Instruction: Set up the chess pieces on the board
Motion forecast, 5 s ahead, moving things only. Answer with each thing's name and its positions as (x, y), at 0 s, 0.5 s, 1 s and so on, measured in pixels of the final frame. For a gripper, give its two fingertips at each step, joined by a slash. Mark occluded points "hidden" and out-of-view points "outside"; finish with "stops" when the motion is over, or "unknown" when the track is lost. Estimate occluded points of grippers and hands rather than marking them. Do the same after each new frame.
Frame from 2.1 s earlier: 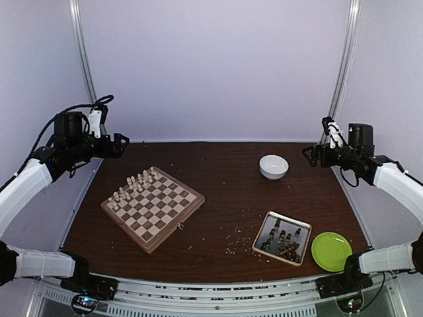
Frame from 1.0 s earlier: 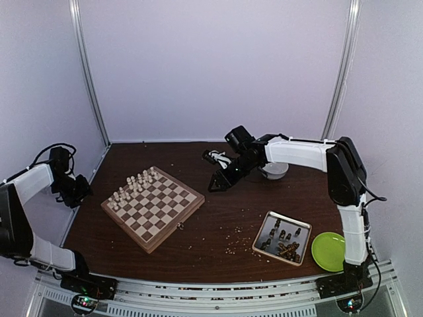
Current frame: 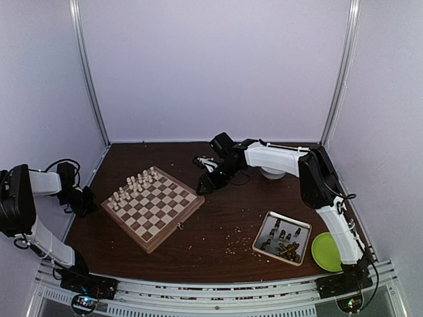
wooden chessboard with white pieces: (153, 209) (156, 206) (160, 201) (166, 198) (174, 198) (184, 200) (194, 203) (197, 204) stops
left gripper: (96, 209)/(96, 205) (105, 207)/(104, 202) (117, 203)/(116, 198) (125, 205)/(126, 200) (133, 206)/(134, 201) (141, 209)/(142, 204) (150, 213)/(151, 207) (151, 190)/(152, 185) (151, 161)/(151, 157) (148, 152)/(148, 149) (150, 151)/(150, 148)
right gripper: (199, 195)/(197, 192) (197, 202)/(195, 199) (204, 214)/(202, 211) (202, 223)/(200, 220) (206, 218)/(204, 215) (218, 222)/(215, 220) (230, 230)/(227, 228) (249, 222)/(246, 219) (269, 210)/(266, 207) (285, 214)/(282, 211) (282, 219)/(278, 216)

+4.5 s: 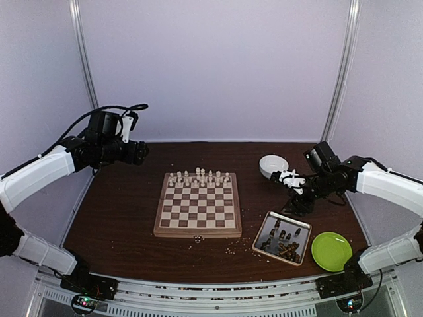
dark chess bishop: (278, 223) (278, 223) (278, 223) (277, 219) (271, 202) (242, 190) (224, 202) (211, 212) (209, 217) (204, 218) (203, 221)
left gripper: (148, 153)/(148, 149) (150, 151)/(150, 148) (151, 150)/(151, 147) (151, 149)/(151, 146) (153, 147)/(153, 144) (150, 143)/(150, 140) (146, 141)/(145, 138) (142, 139)/(141, 136) stops
right gripper: (285, 214)/(282, 211) (282, 219)/(278, 216) (279, 222)/(276, 220) (279, 218)/(276, 216) (272, 201)/(270, 199) (244, 189)/(241, 187) (226, 201)/(223, 199) (212, 211)/(209, 210) (210, 217)/(207, 215) (205, 217)/(202, 216) (204, 221)/(200, 219)

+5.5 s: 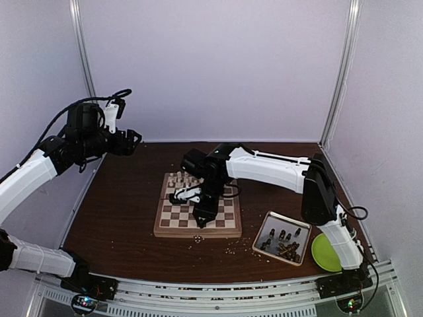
left gripper: (141, 139)/(140, 136) (153, 154)/(152, 151) (184, 209)/(188, 205) (194, 231)/(198, 227) (193, 231)/(198, 227) (192, 231)/(197, 227) (195, 213)/(199, 209) (202, 171)/(206, 167) (191, 155)/(194, 152) (196, 183)/(200, 179) (200, 208)/(204, 205)
right gripper: (202, 225)/(198, 223) (239, 205)/(235, 203) (283, 215)/(279, 212) (282, 213)/(278, 210) (282, 214)/(278, 212) (282, 216)/(278, 214) (285, 216)/(281, 214) (293, 214)/(289, 212) (294, 224)/(290, 221) (293, 228)/(289, 226) (294, 225)/(290, 222)

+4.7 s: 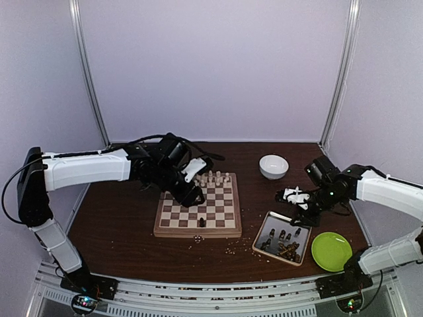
dark chess bishop: (202, 223) (202, 223) (202, 223) (199, 221) (187, 221) (182, 220) stops
left gripper: (200, 204)/(204, 201) (200, 211)/(204, 208) (200, 218)/(204, 215) (197, 223)/(201, 219) (186, 223)/(189, 220) (180, 223)/(184, 219) (181, 225)/(186, 219) (184, 179)/(190, 175) (177, 177)/(181, 173) stops
right gripper: (294, 226)/(290, 223) (294, 224)/(290, 222) (295, 223)/(291, 220) (295, 221)/(291, 219) (294, 222)/(290, 219) (294, 222)/(290, 219) (294, 222)/(290, 219) (292, 223)/(288, 220) (285, 236)/(280, 234) (284, 236)/(280, 234) (284, 228)/(280, 226)

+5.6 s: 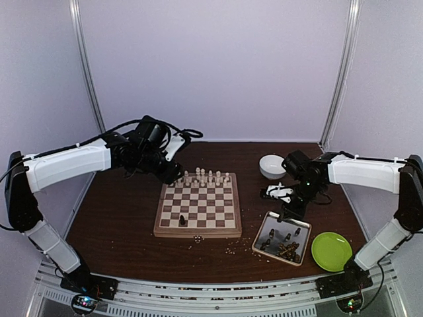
dark chess knight: (280, 217) (264, 198) (228, 211) (220, 221) stops
left gripper: (180, 177)/(184, 173) (178, 174)/(182, 170) (162, 154)/(166, 149) (156, 151)/(159, 145) (155, 151)/(158, 145) (156, 151)/(158, 145) (156, 151)/(159, 145) (176, 173)/(178, 168) (197, 197)/(199, 193) (219, 221)/(220, 217) (218, 220)/(220, 216)
right gripper: (283, 217)/(280, 215) (266, 196)/(263, 194) (230, 211)/(226, 209) (222, 220)/(218, 219) (223, 221)/(219, 219) (223, 221)/(218, 219) (223, 221)/(218, 219) (248, 224)/(243, 222) (274, 228)/(269, 226) (299, 232)/(295, 230) (298, 224)/(295, 223)

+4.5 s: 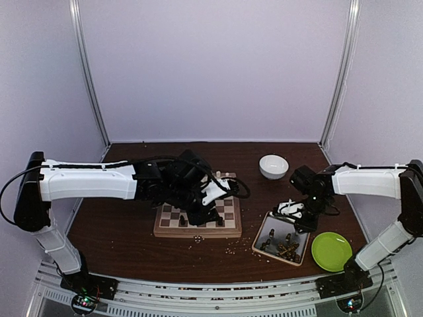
dark chess pawn: (297, 232) (296, 225) (290, 214) (271, 191) (237, 201) (232, 204) (231, 209) (229, 213) stops
left gripper: (219, 221)/(220, 217) (218, 220)/(220, 216) (211, 211)/(213, 207) (175, 164)/(178, 159) (158, 153)/(162, 149) (154, 151)/(158, 147) (153, 150)/(157, 146) (152, 149)/(156, 145) (151, 149)/(155, 145) (155, 151)/(159, 147) (160, 156)/(164, 151)
right gripper: (299, 232)/(295, 230) (298, 224)/(295, 223) (292, 214)/(289, 212) (273, 190)/(271, 189) (239, 200)/(236, 199) (234, 204)/(231, 202) (233, 208)/(229, 207) (231, 213)/(227, 212) (234, 213)/(229, 211) (266, 212)/(261, 211) (287, 227)/(283, 225)

